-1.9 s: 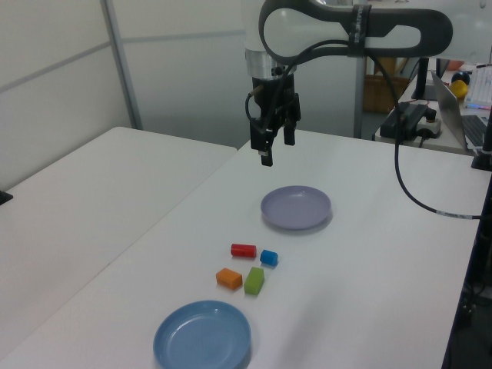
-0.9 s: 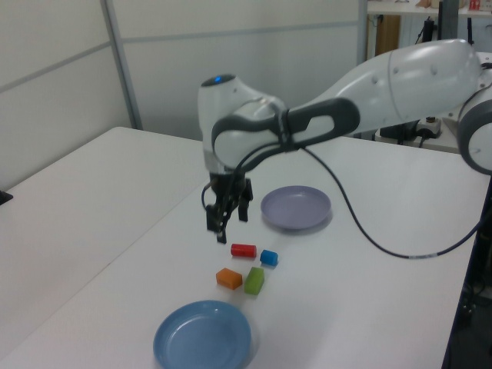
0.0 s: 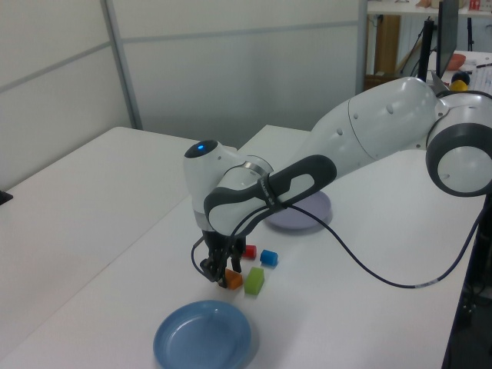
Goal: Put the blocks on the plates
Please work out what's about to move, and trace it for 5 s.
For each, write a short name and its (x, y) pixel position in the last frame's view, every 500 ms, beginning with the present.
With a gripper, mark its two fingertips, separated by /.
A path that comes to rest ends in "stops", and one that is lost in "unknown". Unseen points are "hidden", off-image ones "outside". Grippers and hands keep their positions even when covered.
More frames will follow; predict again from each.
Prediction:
orange block: (230, 279) (225, 261) (215, 279) (217, 305) (209, 326) (204, 334) stops
gripper: (238, 270)/(223, 286) (232, 267)/(224, 275) (221, 268)/(213, 278) (217, 294)/(208, 305) (226, 276)/(204, 303) (251, 244)/(243, 271) (258, 256)/(253, 284) (262, 258)/(257, 286) (266, 250)/(261, 278) (269, 262)/(265, 290) (268, 272)/(265, 291)

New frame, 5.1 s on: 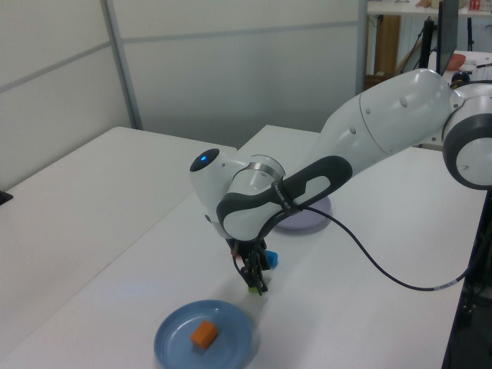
green block: (256, 279) (236, 300) (225, 322) (222, 331) stops
red cylinder: (244, 251) (244, 251) hidden (244, 251) (244, 251) (244, 251) (247, 246) (252, 224) (278, 193) (294, 188) (304, 198)
gripper: (267, 270)/(264, 290) (247, 287)/(245, 309) (229, 321)/(222, 347) (229, 285)/(215, 318) (263, 229)/(246, 254) (265, 233)/(247, 256) (253, 240)/(244, 251) (251, 232)/(244, 240) (280, 190)/(273, 197) (298, 184)/(291, 190) (309, 191)/(300, 199)

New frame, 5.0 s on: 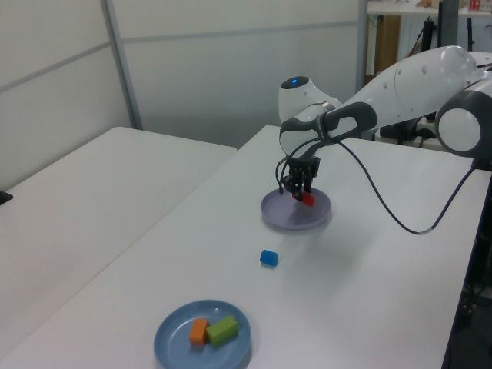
blue cylinder: (269, 258) (269, 258) (269, 258) (269, 258) (269, 258) (270, 254) (275, 232) (288, 205) (290, 204) (284, 211) (284, 211)
gripper: (308, 191)/(300, 198) (311, 188)/(293, 204) (292, 215)/(274, 234) (283, 246)/(268, 268) (281, 253)/(270, 268) (281, 254)/(274, 263) (281, 223)/(274, 231) (298, 205)/(291, 212) (301, 203)/(292, 210) (300, 193)/(282, 206) (280, 191)/(260, 209)

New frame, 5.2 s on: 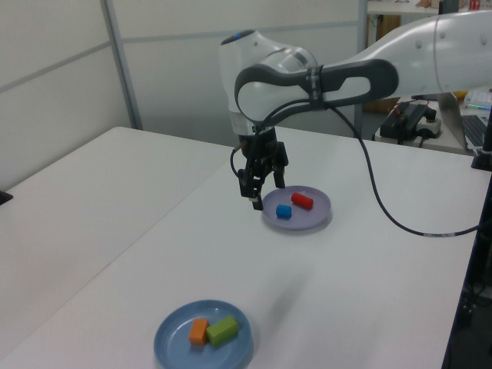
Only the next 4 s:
gripper: (280, 188)/(260, 209) (289, 174)/(270, 196) (291, 161)/(271, 181) (287, 160)/(266, 180) (287, 156)/(268, 175) (282, 154)/(261, 169) stops

